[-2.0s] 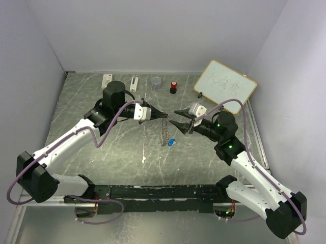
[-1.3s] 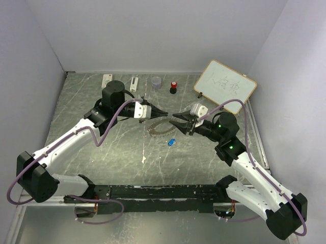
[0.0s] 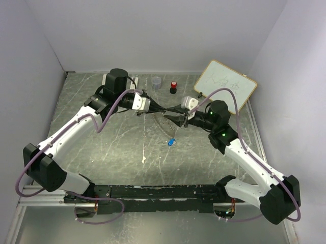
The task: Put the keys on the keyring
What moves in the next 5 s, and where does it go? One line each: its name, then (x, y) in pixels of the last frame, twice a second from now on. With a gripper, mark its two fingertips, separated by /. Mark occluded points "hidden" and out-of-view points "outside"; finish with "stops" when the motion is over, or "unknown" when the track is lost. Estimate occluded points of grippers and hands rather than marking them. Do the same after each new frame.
large metal keyring disc: (165, 125) (165, 125) (165, 123) (166, 119) (163, 116) (160, 116) (164, 117) (159, 118) (155, 118) (156, 117) (162, 110)
robot's left gripper: (165, 111)/(165, 111) (166, 111)/(166, 111) (166, 110)/(166, 110) (162, 105)/(162, 105) (161, 104)/(161, 104) (161, 104)/(161, 104) (163, 102)/(163, 102) stops
robot's right gripper: (164, 115)/(166, 109) (161, 115)/(162, 111) (163, 112)/(164, 111) (167, 107)/(167, 106) (170, 100)/(171, 100) (171, 97)/(174, 95) (168, 105)/(173, 100) (161, 112)/(165, 106) (160, 109)/(164, 104) (161, 106)/(163, 104) (166, 102)/(167, 101)

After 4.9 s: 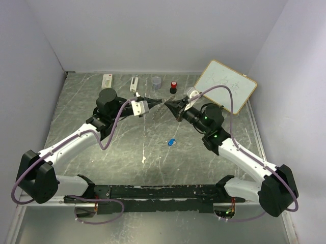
large metal keyring disc: (161, 109) (163, 116) (164, 118) (164, 112) (160, 111) (156, 110) (158, 110) (160, 112) (161, 114) (161, 115) (167, 113)
robot's left gripper: (162, 101)/(162, 101) (161, 100)/(161, 100) (161, 99)/(161, 99) (162, 97)/(162, 97) (165, 96)/(165, 96) (166, 97)/(166, 97) (166, 97)/(166, 97) (167, 96)/(167, 96) (168, 98)/(168, 98) stops
robot's right gripper: (165, 102)/(166, 102) (168, 103)/(169, 102) (168, 103)/(169, 102) (167, 101)/(167, 101) (161, 97)/(162, 96) (162, 100)/(163, 99) (165, 106)/(168, 102) (170, 111)/(174, 107) (168, 106)/(172, 102) (167, 103)/(169, 101) (167, 101)/(167, 101)

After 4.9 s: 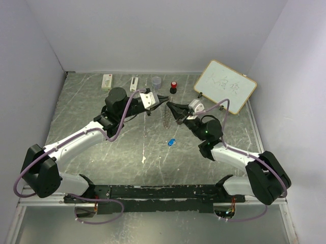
large metal keyring disc: (167, 113) (168, 110) (164, 113) (165, 112) (164, 110) (165, 111) (165, 111) (163, 109) (157, 104) (159, 105) (159, 113)
blue-headed key: hidden hidden (158, 107) (160, 105) (161, 104) (161, 104) (161, 104) (161, 104) hidden hidden (158, 99)
robot's left gripper: (169, 98)/(169, 98) (169, 91)/(169, 91) (169, 94)/(169, 94) (156, 100)/(157, 101) (156, 101)/(161, 109) (159, 102)/(164, 112) (165, 106)/(165, 106) (157, 96)/(157, 96) (154, 93)/(154, 93) (156, 96)/(156, 96) (159, 99)/(159, 99)
robot's right gripper: (167, 102)/(168, 102) (162, 91)/(162, 90) (161, 100)/(161, 99) (164, 99)/(164, 99) (164, 99)/(164, 98) (164, 98)/(164, 98) (164, 100)/(164, 99) (165, 101)/(165, 101) (165, 103)/(165, 102) (167, 108)/(176, 99) (167, 108)/(177, 98)

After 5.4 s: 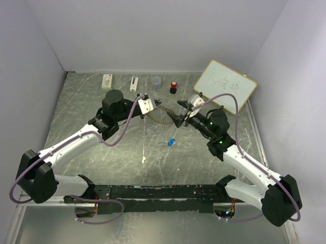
large metal keyring disc: (160, 116) (160, 121) (162, 123) (163, 124) (163, 127) (163, 130) (165, 129) (164, 127) (167, 127) (166, 126) (168, 123)
blue-headed key: (158, 102) (160, 107) (161, 109) (162, 111) (163, 112) (164, 114) (164, 114) (164, 113) (164, 113) (164, 110) (163, 109)
robot's left gripper: (161, 102)/(161, 102) (163, 110)/(163, 110) (163, 110)/(163, 110) (163, 112)/(163, 112) (166, 113)/(166, 113) (165, 115)/(165, 115) (165, 115)/(165, 115) (165, 114)/(165, 114) (166, 114)/(166, 114) (165, 109)/(165, 109) (163, 106)/(163, 106)
robot's right gripper: (168, 111)/(177, 101) (169, 113)/(179, 102) (169, 113)/(179, 102) (168, 116)/(174, 106) (166, 115)/(168, 110) (165, 117)/(166, 114) (166, 119)/(168, 115) (164, 119)/(166, 115) (165, 117)/(165, 116) (166, 114)/(166, 114) (169, 113)/(169, 112)

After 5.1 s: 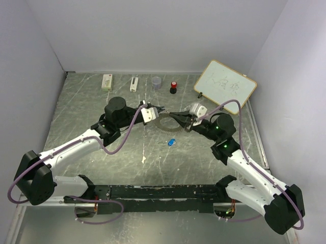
blue-headed key: (163, 108) (165, 110) (166, 111) (166, 110) (166, 109) (165, 112) (165, 114) (166, 115) (167, 117) stops
robot's left gripper: (163, 107)/(163, 107) (168, 110)/(168, 110) (170, 111)/(170, 111) (168, 108)/(168, 108) (167, 108)/(167, 108) (156, 101)/(161, 108) (159, 106)/(163, 114) (168, 110)/(170, 118) (170, 110)/(171, 116) (170, 112)/(171, 115) (171, 113)/(171, 113)

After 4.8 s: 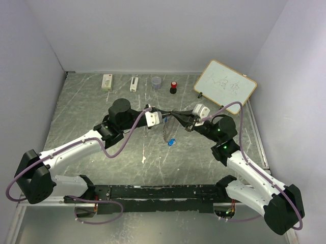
large metal keyring disc: (168, 129) (171, 122) (165, 108) (165, 104) (165, 102) (165, 102) hidden hidden hidden hidden (167, 119)
blue-headed key: (166, 120) (168, 115) (160, 106) (162, 104) (164, 104) (166, 106) (168, 106) (171, 107) (172, 108) hidden hidden
robot's left gripper: (170, 113)/(170, 113) (170, 108)/(170, 108) (163, 97)/(163, 97) (164, 95)/(164, 95) (167, 97)/(167, 97) (168, 97)/(168, 97) (171, 95)/(171, 95) (176, 98)/(176, 98) (176, 101)/(176, 101) (173, 106)/(173, 106) (172, 107)/(172, 107)
robot's right gripper: (170, 112)/(171, 111) (171, 110)/(173, 108) (173, 109)/(181, 100) (168, 111)/(177, 102) (162, 112)/(171, 103) (167, 104)/(169, 103) (173, 104)/(175, 102) (177, 107)/(179, 105) (178, 109)/(181, 107) (182, 103)/(191, 97) (183, 108)/(192, 101)

